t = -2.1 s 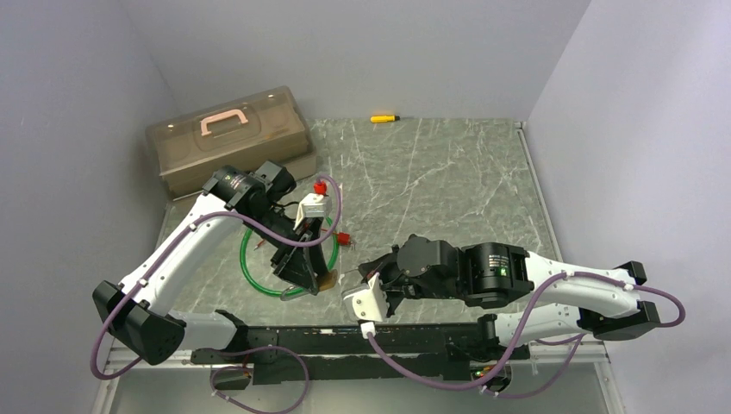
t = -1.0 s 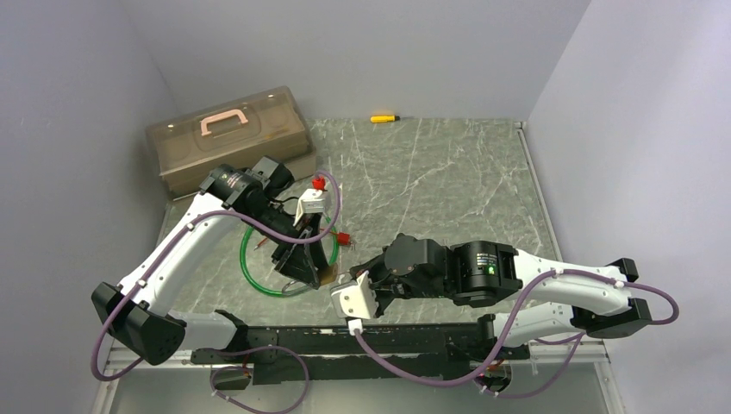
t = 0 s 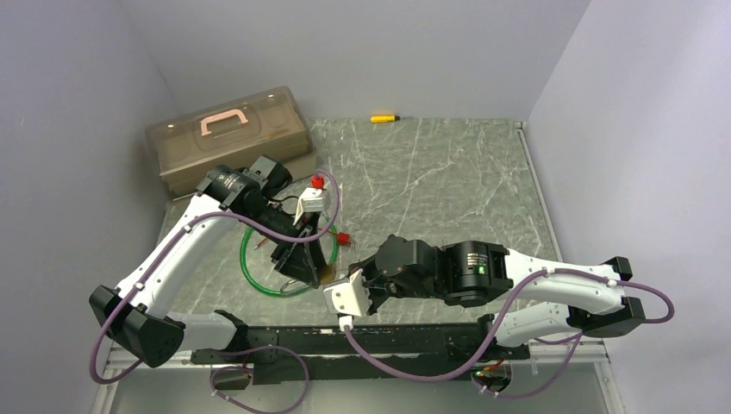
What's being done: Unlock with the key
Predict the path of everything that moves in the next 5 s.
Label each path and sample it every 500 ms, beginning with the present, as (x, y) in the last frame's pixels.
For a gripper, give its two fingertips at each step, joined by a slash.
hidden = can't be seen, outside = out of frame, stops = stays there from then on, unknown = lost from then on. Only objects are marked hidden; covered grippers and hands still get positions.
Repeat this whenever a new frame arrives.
brass padlock: (313, 278) (313, 278) (313, 278) (311, 277) (310, 277) (308, 277) (307, 277) (309, 278) (310, 277) (309, 274) (299, 289)
robot's left gripper: (325, 270)/(320, 283) (326, 269)/(321, 282) (326, 269)/(321, 282) (322, 269)/(317, 283) (321, 268)/(315, 283) (319, 269)/(312, 286) (319, 270)/(312, 287) (324, 271)/(316, 288) (323, 270)/(315, 287) (321, 265)/(314, 282) (321, 261)/(320, 263)
robot's right gripper: (350, 269)/(350, 268) (351, 269)/(350, 268) (350, 270)/(350, 269) (347, 271)/(346, 270) (344, 273)/(343, 272) (341, 274)/(341, 274) (342, 274)/(342, 274) (346, 275)/(345, 274) (344, 276)/(344, 275) (342, 276)/(342, 275) (336, 284)/(336, 283)

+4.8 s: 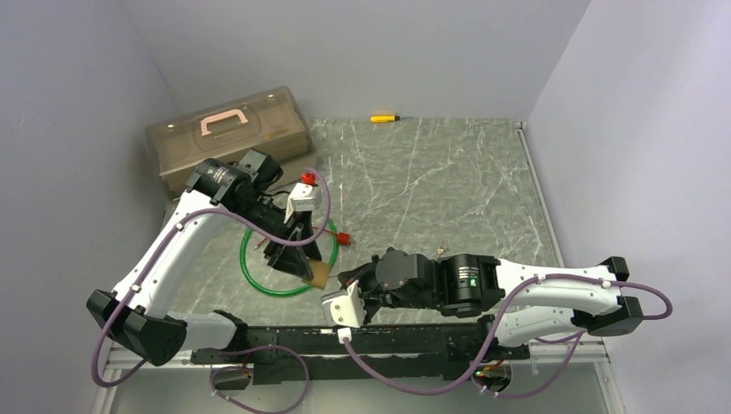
brass padlock: (308, 272) (314, 325) (314, 326) (314, 326) (314, 326) (314, 326) (314, 326) (324, 316) (333, 302) (337, 287) (331, 273)
small silver key: (337, 277) (337, 275) (366, 258) (376, 248) (383, 240) (379, 241) (373, 239) (374, 236) (380, 232) (388, 229) (392, 228)
robot's left gripper: (320, 261)/(314, 277) (315, 256)/(315, 256) (313, 306)/(307, 320) (312, 308)/(307, 324) (313, 304)/(310, 315) (320, 272)/(320, 284) (314, 301)/(311, 316) (318, 310)/(315, 323) (334, 282)/(334, 286) (334, 272)/(334, 274) (334, 264)/(334, 264)
robot's right gripper: (339, 277)/(339, 277) (339, 275)/(338, 275) (370, 258)/(370, 257) (382, 248)/(382, 247) (386, 241)/(386, 240) (383, 242)/(383, 241) (377, 241)/(377, 240) (375, 238)/(376, 237) (386, 231)/(386, 230) (395, 229)/(395, 228) (396, 230)/(396, 229)

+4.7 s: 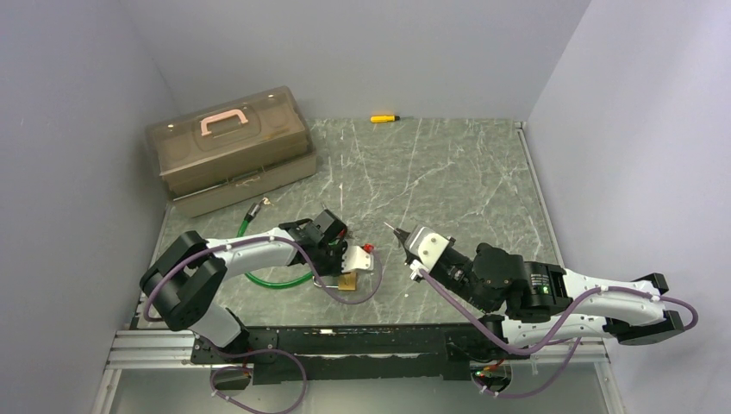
brass padlock: (338, 280) (325, 266) (320, 263) (321, 269) (320, 269) (317, 265) (309, 254) (275, 216) (287, 211) (298, 210) (305, 220)
small silver key: (392, 228) (392, 228) (393, 228) (396, 230) (394, 231) (394, 230) (391, 226) (365, 208) (357, 231) (360, 233) (367, 233)
robot's left gripper: (335, 273)/(335, 273) (340, 249)/(340, 249) (319, 245)/(318, 269) (333, 254)/(322, 285) (338, 247)/(324, 276) (335, 259)/(324, 276) (321, 245)/(312, 262) (286, 206)/(284, 225) (300, 198)/(300, 215) (313, 214)/(317, 225) (317, 220)/(323, 229)
robot's right gripper: (395, 229)/(396, 229) (396, 230)/(397, 229) (397, 232)/(398, 231) (400, 232)/(401, 231) (397, 233)/(398, 232) (399, 231)/(400, 230) (397, 231)/(397, 230) (370, 207)/(370, 206) (357, 234)/(357, 233) (361, 228)/(362, 227) (368, 230)/(368, 229)

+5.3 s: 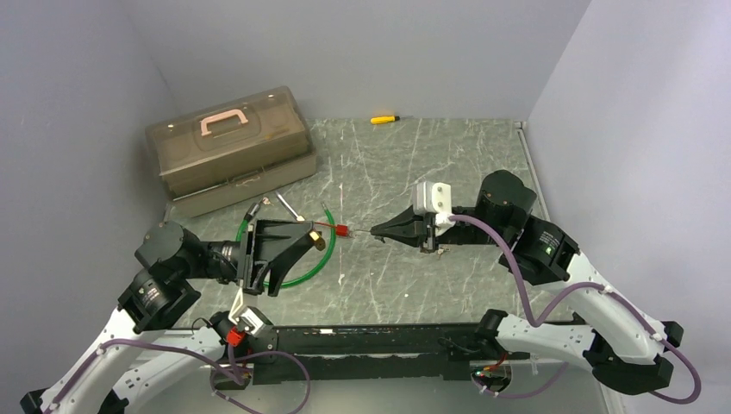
brass padlock: (304, 225) (303, 238) (303, 251) (303, 263) (303, 267) (305, 272) (307, 277) (310, 274) stops
small silver key: (369, 232) (374, 232) (379, 232) (383, 232) (380, 234) (378, 243) (370, 256) (356, 263) (346, 268) stops
robot's left gripper: (315, 226)/(322, 234) (318, 215)/(323, 236) (319, 229)/(319, 256) (316, 245)/(316, 273) (319, 248)/(317, 276) (322, 255)/(318, 277) (320, 274)/(314, 291) (320, 271)/(317, 286) (325, 266)/(321, 283) stops
robot's right gripper: (371, 230)/(371, 229) (374, 229)/(374, 228) (380, 231)/(380, 229) (381, 230)/(381, 229) (380, 229)/(380, 228) (381, 237)/(381, 236) (361, 264)/(361, 263) (355, 271)/(355, 270) (346, 268)/(346, 267) stops

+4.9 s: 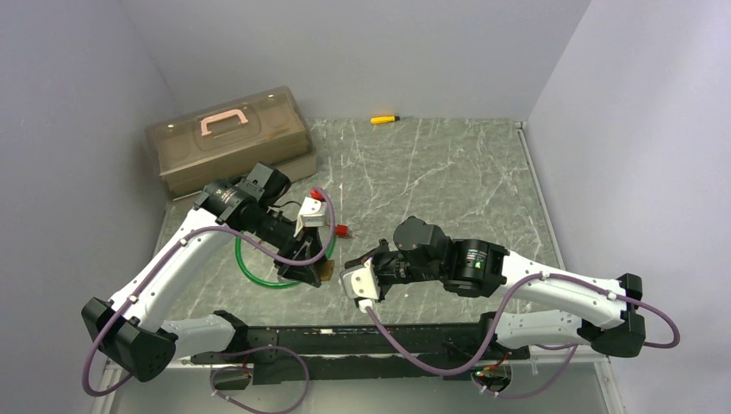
small silver key: (344, 265) (344, 265) (344, 265) (342, 265) (340, 264) (338, 266) (335, 268) (329, 269) (328, 273) stops
robot's right gripper: (345, 267)/(345, 266) (345, 267)/(345, 267) (345, 266)/(345, 265) (344, 263)/(344, 262) (342, 263)/(342, 262) (342, 264)/(341, 263) (337, 269)/(337, 268) (330, 273)/(330, 272) (330, 277)/(330, 276) stops

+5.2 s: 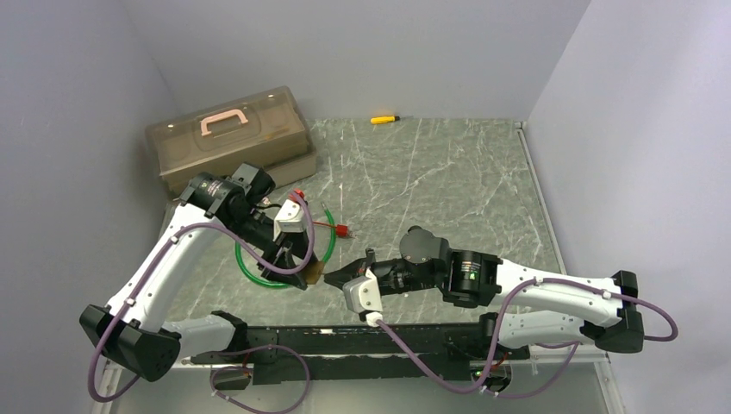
brass padlock: (302, 269) (300, 261) (298, 253) (298, 251) (296, 249) (296, 249) (296, 251) (294, 272) stops
small silver key: (323, 276) (323, 271) (322, 265) (321, 265) (320, 265) (323, 265) (328, 266) (333, 279) (338, 275) (332, 265) (321, 258)
robot's left gripper: (317, 267)/(308, 286) (317, 260)/(308, 280) (317, 250)/(308, 272) (317, 244)/(308, 267) (317, 245)/(308, 269) (316, 246)/(307, 270) (317, 243)/(307, 267) (315, 262)/(315, 262) (319, 250)/(316, 260) (327, 252)/(320, 271) (326, 259)/(323, 267)
robot's right gripper: (324, 281)/(324, 280) (322, 277)/(322, 276) (321, 271)/(321, 270) (320, 269)/(319, 268) (319, 272)/(319, 271) (319, 275)/(319, 274) (324, 279)/(323, 278) (327, 286)/(326, 285) (336, 276)/(336, 275) (328, 265)/(328, 264) (319, 256)/(319, 255)

